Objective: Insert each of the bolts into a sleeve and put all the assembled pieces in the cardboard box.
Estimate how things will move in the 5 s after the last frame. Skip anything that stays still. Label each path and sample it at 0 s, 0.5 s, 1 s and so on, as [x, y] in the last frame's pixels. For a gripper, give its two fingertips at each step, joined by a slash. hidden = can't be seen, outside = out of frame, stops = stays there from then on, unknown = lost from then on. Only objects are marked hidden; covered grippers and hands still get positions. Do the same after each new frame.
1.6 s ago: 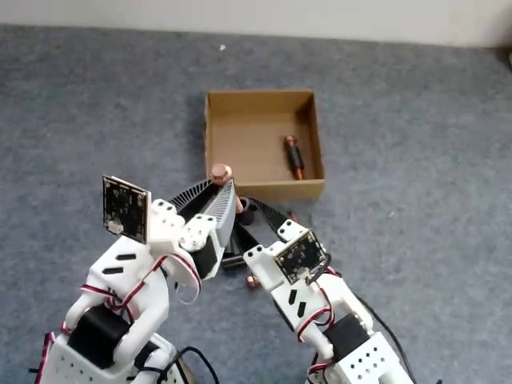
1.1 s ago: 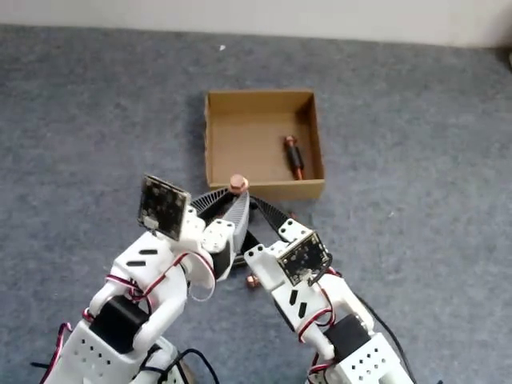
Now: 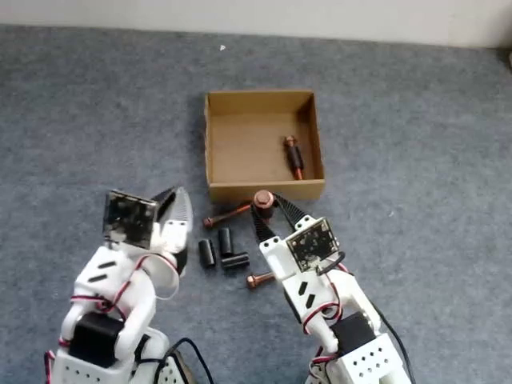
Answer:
copper bolt: [265, 205] [279, 202] [286, 189] [266, 135] hidden hidden hidden [273, 161] stops
black sleeve: [265, 209] [279, 207] [287, 194] [266, 138] hidden hidden hidden [273, 157] stops
left gripper: [175, 187]/[182, 187] [155, 196]/[160, 196] [138, 203]/[143, 203] stops
right gripper: [252, 205]/[273, 194] [267, 205]/[287, 195] [275, 194]/[295, 186] [256, 142]/[276, 134] [250, 152]/[271, 143] [243, 161]/[265, 152] [229, 182]/[252, 172] [219, 226]/[241, 217] [222, 247]/[244, 239] [254, 231]/[275, 225] [286, 216]/[306, 211]

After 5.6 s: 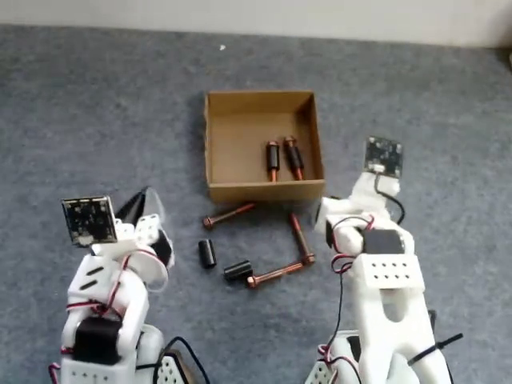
cardboard box: [265, 146] [265, 146] [265, 146] [265, 146] [265, 146] [264, 142] [263, 142] [263, 142] [269, 138] stops
copper bolt with black sleeve: [294, 158] [294, 158] [294, 158] [294, 158] [294, 158] [294, 156] [294, 156] [294, 156] [309, 154] [313, 153] [314, 153]
copper bolt: [273, 161] [273, 161] [273, 161] [273, 161] [273, 161] [273, 158] [273, 158] [273, 158] [290, 156] [298, 156] [298, 156]
black sleeve: [273, 157] [273, 157] [273, 157] [273, 157] [273, 157] [273, 155] [273, 154] [273, 154] [291, 152] [298, 153] [298, 153]
copper bolt: [228, 214] [228, 214] [228, 214] [228, 213] [226, 211] [226, 206] [225, 206] [218, 209] [216, 210] hidden [202, 201]
left gripper: [146, 187]/[150, 187] [185, 194]/[190, 194] [195, 205]/[212, 202] [199, 220]/[222, 208] [198, 226]/[220, 205] [193, 222]/[214, 198] [187, 217]/[204, 201] [178, 213]/[198, 194] [189, 224]/[223, 195] [194, 239]/[232, 205] [186, 228]/[217, 195]
right gripper: [334, 209]/[354, 210] [358, 208]/[375, 214] stops

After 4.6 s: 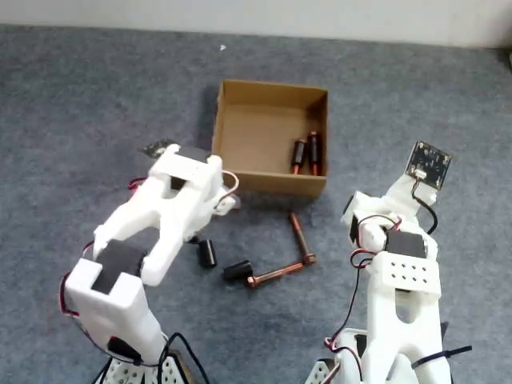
copper bolt: hidden [202, 201] [202, 201] [205, 202] [214, 207] [184, 208] [184, 218] [186, 222] [186, 222] [185, 223] [177, 226]
left gripper: [194, 242]/[232, 207] [184, 224]/[213, 192] [174, 228]/[205, 197] [183, 222]/[202, 200] [189, 213]/[204, 200] [161, 203]/[178, 197] [160, 212]/[185, 205] [166, 226]/[200, 221] [172, 235]/[206, 230] [163, 226]/[195, 219] [163, 223]/[182, 218]

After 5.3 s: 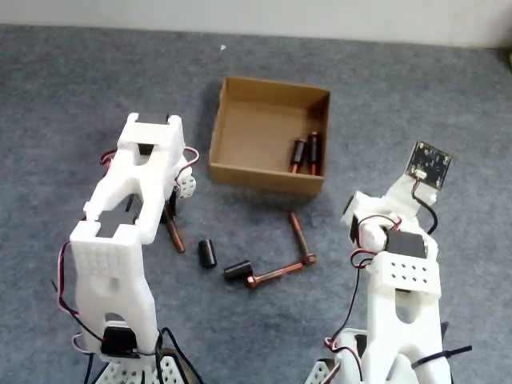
copper bolt: [172, 227] [170, 206] [174, 203] [181, 200] [197, 186] [218, 179] [237, 187] [244, 195] [249, 202] [257, 209] [265, 212]
black sleeve: hidden hidden [337, 203] [314, 210] [290, 220] [271, 224] [264, 218] stops
left gripper: [162, 222]/[174, 218] [159, 199]/[172, 195] [163, 190]/[176, 187] [170, 182]/[184, 178] [185, 178]/[202, 174] [204, 178]/[224, 174] [221, 184]/[243, 182] [229, 190]/[249, 189] [234, 197]/[255, 197] [243, 205]/[265, 212] [233, 209]/[258, 216]
right gripper: [358, 208]/[375, 214] [350, 201]/[368, 205] [325, 200]/[346, 202] [303, 207]/[324, 206] [279, 220]/[299, 214] [260, 225]/[279, 215] [252, 219]/[271, 208] [252, 218]/[270, 206] [254, 220]/[270, 206] [252, 219]/[270, 204] [253, 215]/[272, 201]

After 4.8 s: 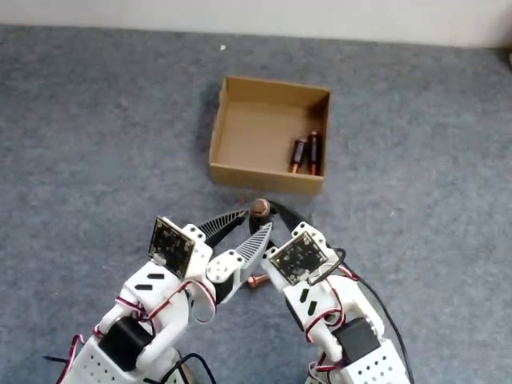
copper bolt: [262, 214] [268, 211] [289, 209] [294, 215] [295, 182] [294, 138] [283, 126] hidden hidden [282, 139] [282, 139]
black sleeve: [262, 218] [268, 213] [288, 209] [294, 218] [295, 186] [294, 138] [283, 124] hidden hidden [282, 137] [282, 137]
left gripper: [248, 210]/[272, 222] [215, 208]/[241, 209] [173, 201]/[179, 201] [161, 209]/[166, 209] [154, 208]/[158, 209] [154, 208]/[158, 209] [150, 208]/[155, 208] [122, 204]/[127, 204] [101, 202]/[105, 202] [93, 202]/[98, 202] [91, 202]/[96, 202]
right gripper: [250, 217]/[270, 202] [256, 212]/[276, 199] [275, 207]/[295, 195] [282, 219]/[302, 210] [284, 188]/[304, 180] [283, 143]/[304, 135] [271, 133]/[292, 126] [255, 153]/[277, 143] [236, 184]/[258, 172] [213, 238]/[232, 223] [201, 258]/[220, 243]

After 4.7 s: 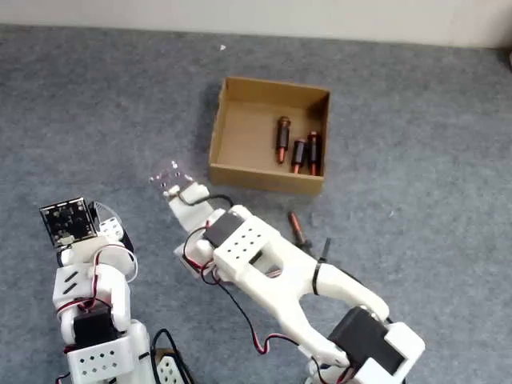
black sleeve: hidden hidden hidden hidden hidden [327, 208] [376, 206] [405, 208] [415, 210] stops
left gripper: [91, 202]/[96, 202] [91, 202]/[96, 202] [91, 202]/[96, 202] [91, 202]/[96, 202] [91, 202]/[96, 202] [110, 220]/[115, 222] [162, 227]/[166, 232] [212, 224]/[214, 234] [259, 224]/[256, 240] [288, 231]/[278, 248] [302, 237]/[289, 251]
right gripper: [202, 257]/[221, 242] [201, 259]/[220, 245] [201, 262]/[219, 248] [202, 258]/[218, 247] [238, 222]/[256, 212] [319, 210]/[338, 206] [366, 206]/[385, 210] [394, 205]/[414, 213] [405, 207]/[424, 216] stops

